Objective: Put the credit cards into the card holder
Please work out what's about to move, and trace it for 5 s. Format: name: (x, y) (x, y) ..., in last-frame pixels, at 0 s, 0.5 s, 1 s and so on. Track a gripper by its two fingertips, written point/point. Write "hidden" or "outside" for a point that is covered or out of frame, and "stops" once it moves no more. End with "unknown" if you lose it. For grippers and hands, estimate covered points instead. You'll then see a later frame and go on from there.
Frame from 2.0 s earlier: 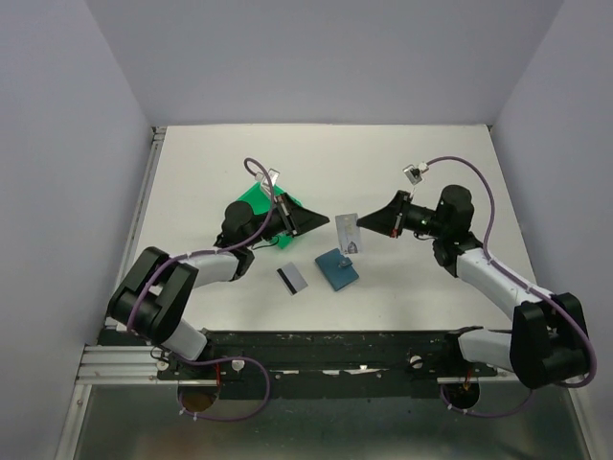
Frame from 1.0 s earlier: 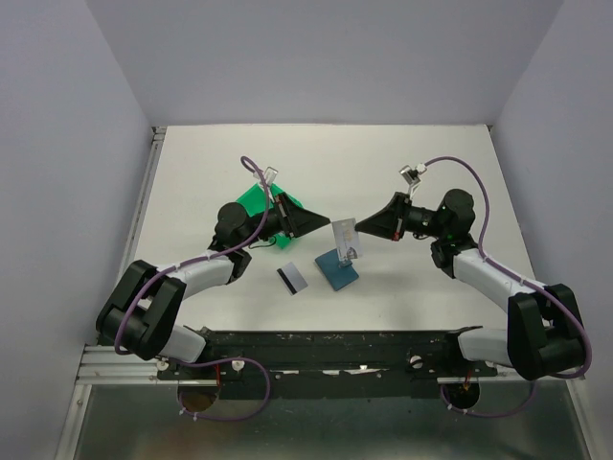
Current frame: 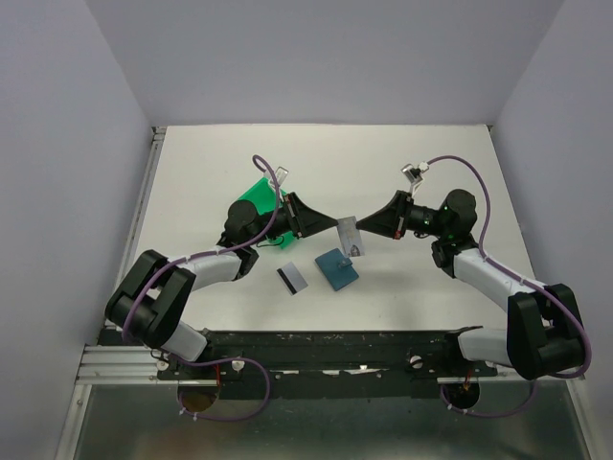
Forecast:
silver printed credit card: (351, 237) (351, 237) (349, 238) (349, 238) (349, 239) (350, 236) (347, 223) (341, 230) (344, 240) (353, 242) (359, 241)
robot's left gripper: (336, 220)/(337, 220) (335, 221)/(337, 221) (334, 221)/(336, 221) (338, 215)/(339, 215) (341, 218)/(341, 219) (343, 218)/(343, 218) (341, 202)/(341, 202) (336, 213)/(336, 213) (336, 220)/(336, 220) (350, 222)/(350, 222) (355, 221)/(355, 221)
robot's right gripper: (357, 225)/(357, 225) (357, 225)/(357, 225) (357, 225)/(357, 225) (357, 225)/(357, 225) (357, 224)/(357, 224) (356, 224)/(356, 224) (356, 202)/(361, 201) (360, 214)/(367, 213) (365, 221)/(375, 219) (362, 233)/(367, 231) (363, 238)/(363, 238)

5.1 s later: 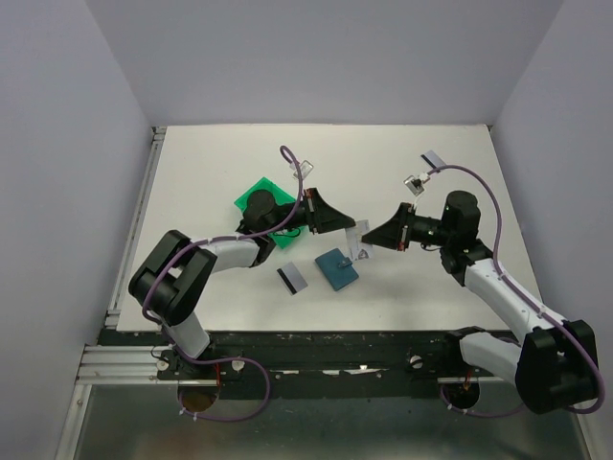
silver printed credit card: (359, 241) (369, 241) (348, 251) (338, 256) (354, 251) (357, 254) (353, 258) (349, 263) (343, 264) (335, 264) (327, 266)
blue card holder: (337, 269) (337, 269) (337, 269) (337, 269) (337, 269) (337, 269) (337, 269) (333, 269) (328, 270) (322, 272) (318, 274)
robot's left gripper: (355, 221)/(355, 221) (330, 224)/(336, 224) (317, 261)/(319, 261) (314, 271)/(314, 271) (314, 272)/(314, 272) (313, 273)/(313, 273) (314, 275)/(314, 275) (314, 275)/(314, 275) (316, 274)/(316, 274) (312, 275)/(312, 275) (299, 288)/(299, 288)
robot's right gripper: (363, 238)/(363, 238) (372, 240)/(372, 240) (352, 246)/(352, 246) (338, 253)/(338, 253) (355, 250)/(355, 250) (358, 253)/(358, 253) (354, 257)/(354, 257) (349, 261)/(349, 261) (345, 261)/(345, 261) (335, 263)/(335, 263) (327, 263)/(327, 263)

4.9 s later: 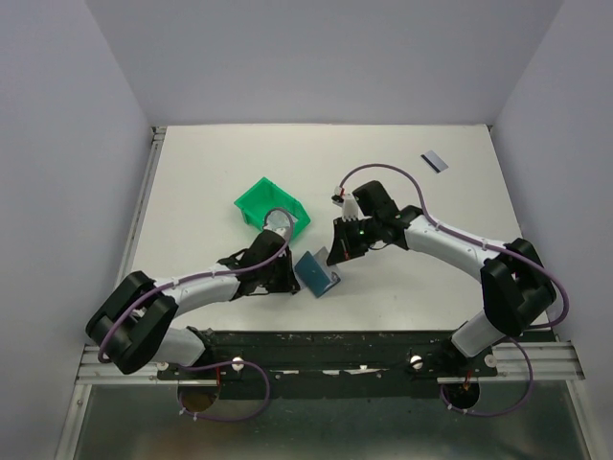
silver printed credit card: (327, 265) (327, 267) (328, 269) (328, 272) (331, 272) (335, 272) (337, 272) (346, 270) (355, 271) (362, 275) (366, 280)
blue card holder: (317, 274) (321, 273) (325, 272) (328, 273) (330, 273) (332, 273) (334, 275) (343, 277) (345, 280) stops
robot's left gripper: (301, 287)/(301, 287) (305, 281)/(305, 281) (316, 269)/(316, 269) (317, 274)/(317, 274) (307, 273)/(307, 273) (311, 267)/(311, 267) (328, 267)/(328, 267) (336, 281)/(336, 281) (337, 281)/(337, 281) (339, 284)/(339, 284) (343, 286)/(343, 286)
robot's right gripper: (328, 263)/(328, 263) (327, 265)/(327, 265) (328, 264)/(328, 264) (327, 268)/(327, 268) (331, 268)/(331, 268) (335, 269)/(335, 269) (336, 268)/(336, 268) (345, 261)/(345, 261) (356, 268)/(356, 268) (366, 272)/(366, 272) (372, 279)/(372, 279)

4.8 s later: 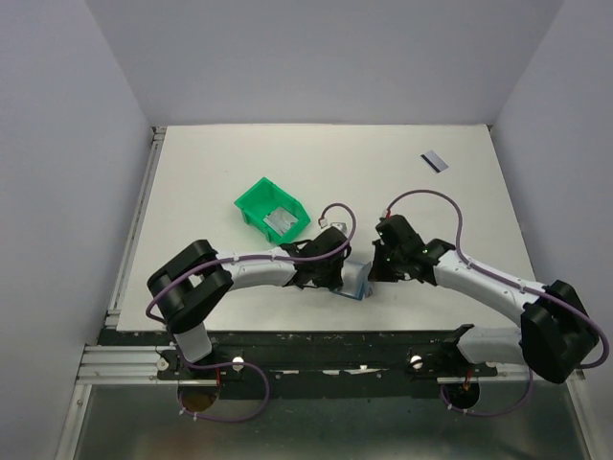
robot's right gripper: (371, 277)/(371, 277) (371, 280)/(371, 280) (373, 280)/(373, 280) (374, 279)/(374, 279) (372, 277)/(372, 277) (370, 278)/(370, 278) (366, 277)/(366, 277) (364, 276)/(364, 276) (361, 275)/(361, 275) stops

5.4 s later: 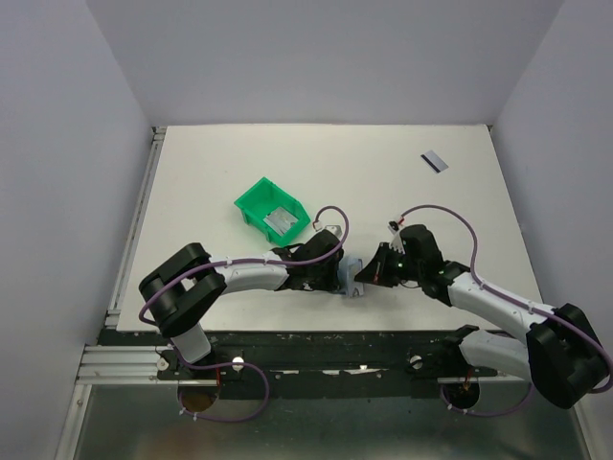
silver printed credit card: (355, 278) (355, 278) (353, 277) (346, 275) (341, 274) (340, 273) (340, 271) (346, 271) (356, 274) stops
robot's left gripper: (340, 287)/(340, 287) (341, 287)/(341, 287) (338, 287)/(338, 287) (331, 277)/(331, 277) (321, 266)/(321, 266) (343, 258)/(343, 258) (330, 274)/(330, 274) (326, 278)/(326, 278) stops
robot's right gripper: (356, 278)/(356, 278) (356, 278)/(356, 278) (353, 278)/(353, 278) (347, 272)/(347, 272) (339, 271)/(339, 271) (337, 270)/(337, 270) (338, 270)/(338, 270) (351, 267)/(351, 267) (358, 272)/(358, 272) stops

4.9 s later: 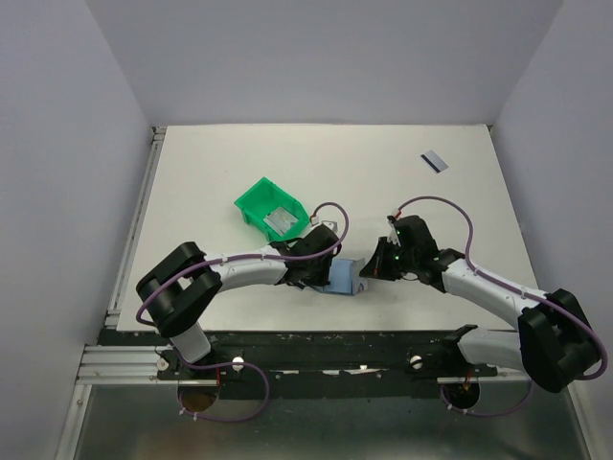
silver printed credit card: (359, 275) (360, 276) (360, 277) (359, 278) (360, 278) (361, 278) (360, 278) (359, 278) (354, 277) (349, 275) (345, 274)
robot's right gripper: (361, 273)/(361, 273) (361, 274)/(361, 274) (361, 276)/(361, 276) (359, 277)/(359, 277) (362, 275)/(362, 275) (363, 276)/(363, 276) (362, 276)/(362, 276) (360, 276)/(360, 276) (356, 275)/(356, 275) (350, 274)/(350, 274) (344, 271)/(344, 271)

